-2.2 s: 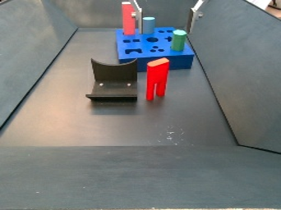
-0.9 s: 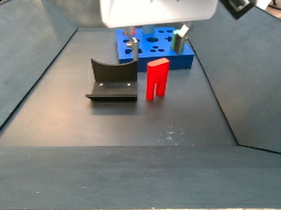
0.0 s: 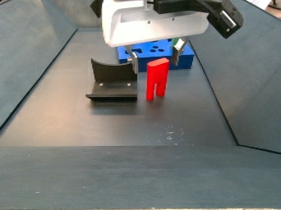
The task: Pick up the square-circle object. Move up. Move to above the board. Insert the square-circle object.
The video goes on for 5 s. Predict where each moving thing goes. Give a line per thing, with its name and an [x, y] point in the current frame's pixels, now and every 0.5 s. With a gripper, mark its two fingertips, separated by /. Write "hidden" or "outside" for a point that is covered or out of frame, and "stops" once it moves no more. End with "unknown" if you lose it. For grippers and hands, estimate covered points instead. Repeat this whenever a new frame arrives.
red two-legged square-circle piece: [157, 78] [157, 78] [157, 78] [157, 77] [155, 77] [157, 61] [154, 41] [152, 18] [151, 0] hidden hidden
gripper: [139, 71]/[172, 64] [140, 77]/[172, 69] [150, 80]/[164, 76] [150, 81]/[164, 77] [149, 80]/[163, 76] [149, 64]/[164, 60] [146, 44]/[162, 39] [142, 12]/[160, 7] outside outside outside

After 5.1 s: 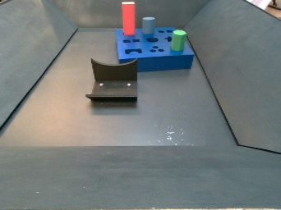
red two-legged square-circle piece: hidden hidden hidden hidden [162, 2] [163, 2] [164, 2] [165, 2] [169, 7] [170, 13] [170, 16]
gripper: outside outside outside outside outside outside outside outside [163, 5]/[174, 4] [165, 15]/[175, 14] [166, 15]/[176, 14]

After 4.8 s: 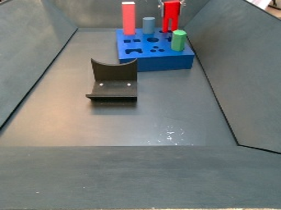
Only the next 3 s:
red two-legged square-circle piece: [171, 16] [168, 16] [169, 18] [171, 20] [167, 25] stops
blue board with shaped holes: [154, 48] [154, 48] [155, 48] [160, 49] [156, 53] [155, 52] [152, 51]
green hexagonal peg: [178, 40] [178, 40] [180, 40] [187, 40] [184, 43] [182, 43] [177, 43]
gripper: [165, 15]/[176, 15] [163, 16]/[173, 15] [164, 18]/[174, 17] [167, 18]/[176, 17] [161, 25]/[171, 24] [159, 26]/[170, 26] [160, 26]/[170, 26]

